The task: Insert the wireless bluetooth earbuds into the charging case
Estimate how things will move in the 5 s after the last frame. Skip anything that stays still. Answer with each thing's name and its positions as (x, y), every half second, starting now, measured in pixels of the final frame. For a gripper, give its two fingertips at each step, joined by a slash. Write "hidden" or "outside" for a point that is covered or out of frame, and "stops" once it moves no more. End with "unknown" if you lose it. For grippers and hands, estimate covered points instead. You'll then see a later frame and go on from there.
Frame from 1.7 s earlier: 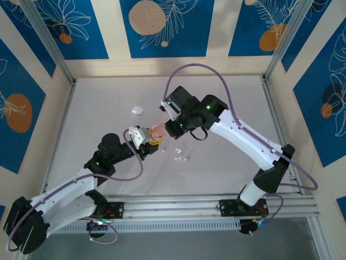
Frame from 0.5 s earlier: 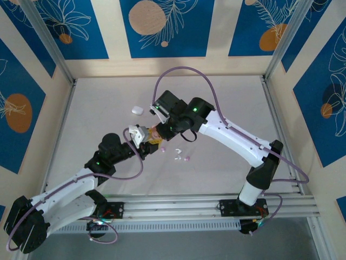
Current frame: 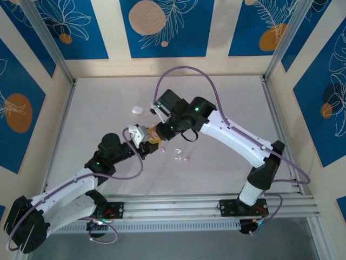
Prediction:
pink charging case: (157, 132) (158, 130) (160, 131) (160, 133) (161, 132) (162, 128) (168, 123) (174, 120) (177, 121) (180, 123) (180, 123)
robot's left gripper: (158, 132)/(161, 138) (158, 131)/(162, 137) (160, 132)/(163, 139) (161, 133)/(164, 139) (163, 130)/(166, 137) (162, 127)/(167, 136) (154, 123)/(164, 136) (140, 125)/(154, 136) stops
robot's right gripper: (161, 134)/(165, 130) (162, 131)/(168, 128) (164, 117)/(171, 117) (163, 131)/(169, 132) (162, 133)/(165, 136) (164, 130)/(165, 133) (175, 120)/(177, 123) (178, 119)/(181, 121) (177, 120)/(182, 123) (194, 111)/(203, 113) (199, 118)/(208, 117)

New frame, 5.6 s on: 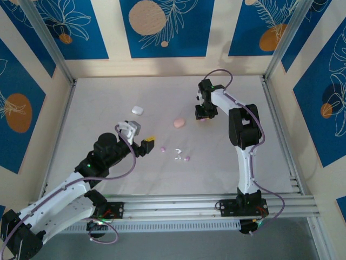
purple charging case: (203, 118) hidden (169, 124) (167, 125) (167, 126) (168, 126) (167, 128) (167, 130) (166, 134) stops
robot's left gripper: (140, 127)/(154, 136) (141, 125)/(155, 133) (151, 120)/(162, 122) (157, 121)/(164, 122) (163, 123)/(165, 123) (162, 121)/(163, 120) (162, 121)/(163, 120) (156, 122)/(163, 131) (161, 128)/(165, 142) (163, 132)/(166, 141) (164, 135)/(166, 141)
robot's right gripper: (200, 119)/(205, 118) (194, 119)/(200, 118) (168, 130)/(172, 124) (164, 131)/(168, 124) (166, 134)/(170, 125) (170, 135)/(174, 122) (166, 130)/(169, 122) (170, 130)/(171, 122) (169, 138)/(168, 131) (169, 141)/(168, 134) (171, 140)/(170, 131)

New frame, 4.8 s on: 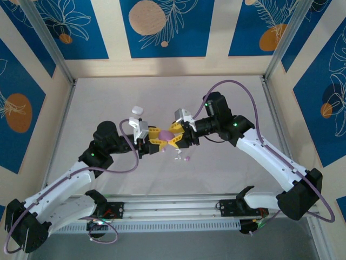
purple charging case: (167, 136) (167, 136) (167, 135) (164, 136) (163, 136) (163, 136) (163, 136) (160, 135) (155, 132) stops
robot's left gripper: (164, 134)/(166, 141) (164, 135)/(166, 142) (164, 136)/(165, 142) (163, 132)/(166, 144) (163, 131)/(167, 146) (164, 136)/(167, 146) (165, 137)/(167, 145) (164, 137)/(165, 143) (154, 132)/(158, 138) stops
robot's right gripper: (170, 141)/(169, 133) (171, 137)/(171, 128) (168, 131)/(169, 125) (166, 129)/(166, 127) (164, 131)/(164, 129) (164, 131)/(165, 129) (164, 130)/(165, 128) (167, 131)/(171, 119) (195, 128)/(199, 129) (188, 158)/(193, 160) (187, 158)/(190, 160)

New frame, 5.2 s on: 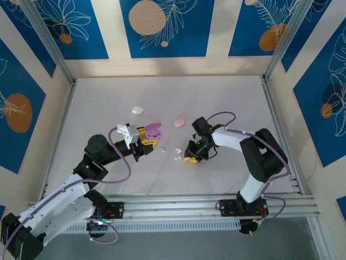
purple charging case: (154, 131) (154, 131) (155, 131) (156, 132) (159, 132) (161, 133) (164, 133) (163, 133) (163, 132) (157, 130) (151, 127)
purple earbud: (187, 159) (186, 159) (185, 157) (183, 147) (176, 143) (168, 139) (162, 136) (161, 136) (160, 135) (154, 133) (149, 130)
robot's left gripper: (154, 132)/(158, 139) (155, 132)/(158, 139) (155, 132)/(158, 139) (157, 133)/(160, 139) (161, 134)/(164, 140) (165, 133)/(168, 139) (165, 134)/(168, 140) (165, 133)/(168, 140) (165, 133)/(168, 139) (165, 131)/(168, 138) (154, 128)/(159, 134)
robot's right gripper: (186, 158)/(190, 160) (185, 157)/(189, 158) (186, 155)/(188, 156) (184, 146)/(186, 146) (176, 139)/(177, 138) (166, 137)/(168, 136) (163, 136)/(165, 135) (162, 136)/(165, 135) (161, 137)/(165, 135) (164, 132)/(169, 130) (190, 121)/(195, 121)

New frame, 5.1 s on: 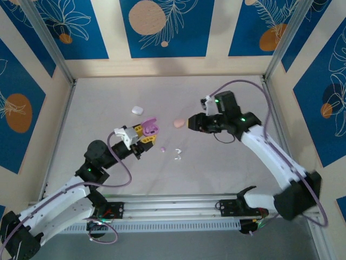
purple earbud: (163, 149) (163, 149) (163, 149) (163, 150) (163, 150) (163, 150) (163, 151) (163, 150) (169, 136) (167, 135) (163, 134)
robot's right gripper: (187, 125)/(193, 126) (163, 142)/(168, 142) (160, 145)/(165, 144) (160, 149)/(164, 148) (161, 150)/(164, 149) (160, 150)/(164, 149) (160, 150)/(164, 149) (161, 149)/(164, 149) (168, 134)/(171, 133) (170, 129)/(172, 128) (163, 131)/(165, 129)

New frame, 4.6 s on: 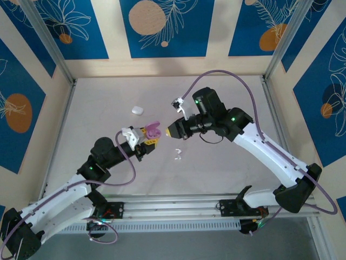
purple charging case: (153, 131) (155, 131) (155, 131) (155, 132) (156, 132) (157, 133) (157, 134) (157, 134) (160, 135) (175, 134) (190, 134)
purple earbud: (167, 134) (162, 134) (160, 135) (159, 136) (158, 136) (160, 137) (161, 137) hidden hidden hidden hidden
robot's left gripper: (153, 132)/(158, 138) (156, 132)/(160, 138) (156, 132)/(160, 139) (156, 133)/(160, 139) (156, 132)/(160, 138) (157, 133)/(161, 140) (158, 133)/(161, 140) (159, 133)/(162, 140) (158, 132)/(162, 140) (155, 128)/(163, 142) (149, 125)/(160, 137)
robot's right gripper: (168, 131)/(170, 129) (162, 131)/(164, 129) (160, 132)/(163, 130) (159, 135)/(162, 132) (160, 135)/(165, 130) (169, 119)/(176, 116) (157, 124)/(163, 123) (159, 137)/(162, 138) (158, 134)/(159, 135) (165, 129)/(167, 130) (197, 128)/(200, 131)

